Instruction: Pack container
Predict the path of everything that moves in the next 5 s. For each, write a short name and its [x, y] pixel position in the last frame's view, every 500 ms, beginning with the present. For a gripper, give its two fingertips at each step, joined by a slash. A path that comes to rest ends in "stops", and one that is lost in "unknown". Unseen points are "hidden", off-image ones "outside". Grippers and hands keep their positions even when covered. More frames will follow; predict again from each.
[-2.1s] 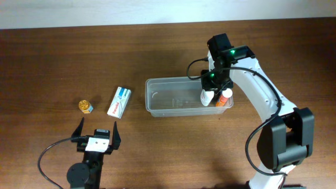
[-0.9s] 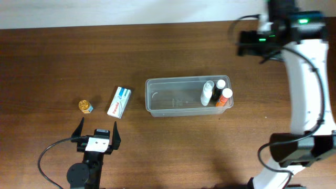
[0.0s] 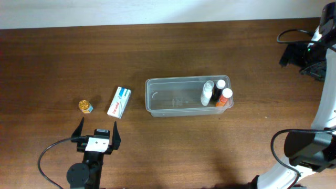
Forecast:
robot's left gripper: [85, 119]/[114, 122] [85, 119]/[114, 122] [93, 115]/[122, 123] [98, 90]/[125, 103] [101, 80]/[124, 86] [100, 88]/[123, 91] [107, 95]/[130, 99] [108, 102]/[129, 105] stops

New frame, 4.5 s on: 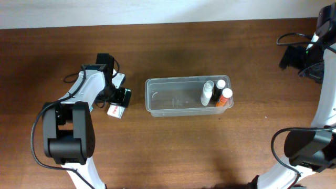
white Panadol box: [119, 102] [119, 102] [119, 102] [119, 102] [119, 102] [118, 100] [117, 83] [147, 85] [172, 94] [177, 96] [173, 98]
robot's left gripper: [105, 102]/[127, 106] [106, 101]/[128, 106] [107, 101]/[128, 106] [107, 103]/[128, 107] [110, 104]/[125, 107] [112, 104]/[123, 106] [111, 85]/[122, 87] [150, 77]/[158, 85] [173, 89]/[178, 100] [174, 92]/[177, 102] [170, 93]/[174, 103]

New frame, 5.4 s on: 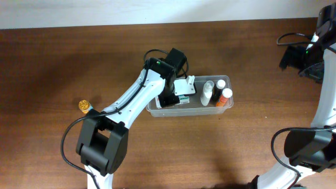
robot's left gripper: [170, 95]/[173, 105] [170, 95]/[172, 105] [170, 100]/[172, 109] [171, 96]/[173, 109] [175, 73]/[180, 86] [143, 55]/[159, 65] [66, 77]/[88, 72] [75, 101]/[99, 94] [78, 107]/[101, 99] [77, 113]/[99, 105] [80, 110]/[95, 105]

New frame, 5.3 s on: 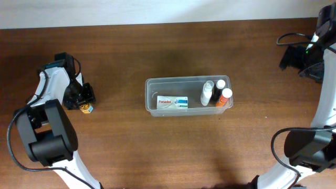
small gold-lidded jar: [86, 107] [87, 107] [85, 102] [113, 71] hidden hidden [191, 98] [189, 97] [187, 97] [184, 96] [182, 94]
robot's left gripper: [81, 109]/[94, 104] [83, 108]/[92, 105] [82, 105]/[91, 102] [101, 65]/[111, 65] [174, 74]/[183, 80] [189, 88]/[197, 93] [190, 94]/[198, 99] [191, 93]/[199, 97] [187, 94]/[195, 97] [186, 92]/[195, 94] [181, 93]/[190, 94]

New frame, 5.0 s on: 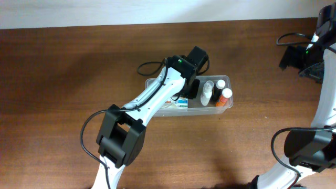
small gold-lidded jar: [182, 94] [176, 99] stops
robot's left gripper: [181, 93]/[190, 94] [170, 99]/[179, 101] [170, 99]/[179, 100] [169, 98]/[181, 100] [168, 81]/[181, 84] [130, 59]/[149, 60] [97, 64]/[122, 63] [74, 120]/[109, 115] [59, 150]/[96, 145] [78, 117]/[113, 120] [86, 117]/[117, 122]

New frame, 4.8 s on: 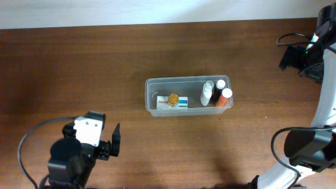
robot's left gripper: [86, 118]/[118, 124] [92, 115]/[121, 123] [96, 118]/[124, 127] stops
robot's right gripper: [284, 69]/[313, 80] [284, 69]/[313, 80] [284, 69]/[313, 80] [284, 69]/[313, 80] [284, 69]/[313, 80] [284, 69]/[313, 80] [284, 69]/[313, 80] [284, 69]/[313, 80] [277, 63]/[308, 73] [280, 40]/[312, 51] [254, 77]/[283, 80]

